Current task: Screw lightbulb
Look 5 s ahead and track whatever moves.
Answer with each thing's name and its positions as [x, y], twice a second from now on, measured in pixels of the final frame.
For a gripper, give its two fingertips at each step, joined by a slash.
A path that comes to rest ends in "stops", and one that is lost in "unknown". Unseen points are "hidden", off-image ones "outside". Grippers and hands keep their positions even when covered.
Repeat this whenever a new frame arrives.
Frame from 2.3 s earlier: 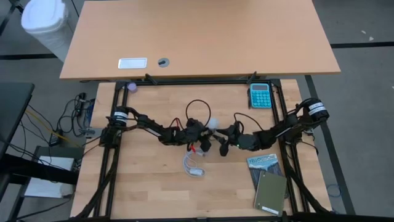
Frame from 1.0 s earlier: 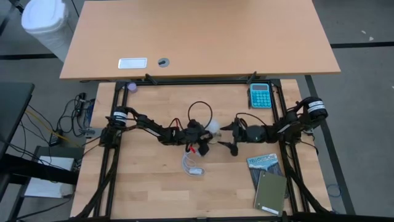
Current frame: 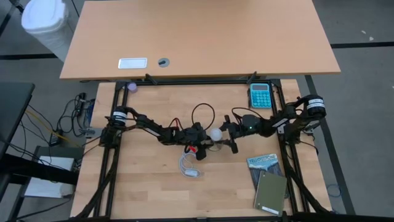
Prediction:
robot's right gripper: [215, 142]/[213, 133] [214, 140]/[213, 133] [213, 137]/[214, 131] [209, 134]/[212, 129] [210, 139]/[213, 132] [218, 145]/[219, 132] [215, 143]/[214, 130] [216, 147]/[214, 135] [223, 147]/[221, 137] [216, 140]/[215, 130] [217, 146]/[215, 136]

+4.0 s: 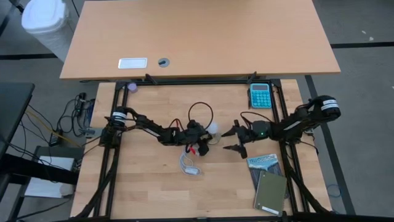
robot's right gripper: [223, 147]/[221, 137] [216, 140]/[215, 130] [217, 146]/[215, 136] [222, 142]/[221, 133] [215, 141]/[213, 131] [214, 138]/[213, 131] [213, 136]/[213, 130] [211, 134]/[213, 129] [212, 137]/[215, 130] [215, 137]/[219, 127] [215, 143]/[219, 133]

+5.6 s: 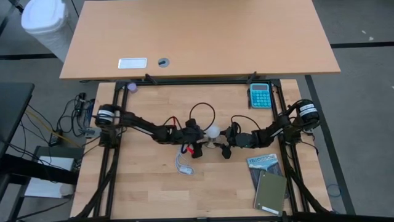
robot's left gripper: [206, 133]/[208, 141] [196, 132]/[199, 141] [192, 134]/[194, 142] [192, 134]/[194, 142] [204, 135]/[206, 143] [212, 133]/[215, 140] [214, 133]/[217, 141] [214, 133]/[216, 141] [214, 132]/[216, 138] stops
robot's right gripper: [215, 143]/[218, 134] [217, 142]/[220, 132] [224, 139]/[227, 129] [227, 143]/[229, 132] [225, 139]/[228, 129] [221, 143]/[223, 133] [218, 148]/[219, 137] [217, 147]/[218, 137] [216, 145]/[217, 135] [217, 140]/[220, 130] [212, 137]/[217, 127]

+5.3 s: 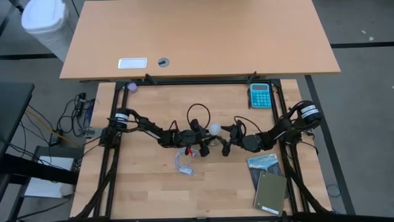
robot's right gripper: [214, 135]/[219, 127] [219, 137]/[222, 130] [214, 135]/[218, 125] [224, 127]/[230, 118] [212, 135]/[216, 125] [222, 128]/[228, 119] [214, 137]/[218, 126] [214, 135]/[217, 126] [211, 135]/[214, 126] stops

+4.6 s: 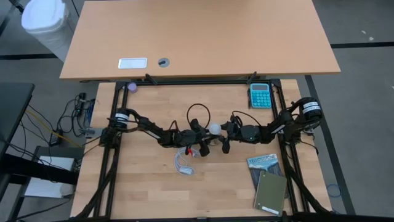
robot's right gripper: [212, 134]/[214, 127] [211, 135]/[213, 129] [213, 140]/[212, 134] [214, 140]/[212, 133] [216, 139]/[216, 128] [211, 139]/[216, 130] [212, 141]/[219, 133] stops

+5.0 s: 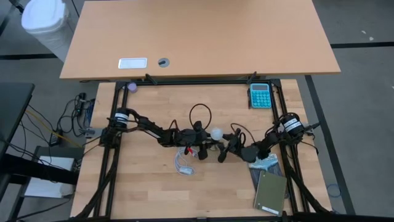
robot's right gripper: [213, 139]/[217, 135] [212, 144]/[213, 138] [214, 144]/[213, 138] [220, 143]/[220, 131] [220, 143]/[224, 132] [212, 144]/[218, 134] [210, 139]/[218, 131] [219, 135]/[228, 129] [214, 140]/[221, 132] [215, 136]/[223, 127] [218, 140]/[225, 132]

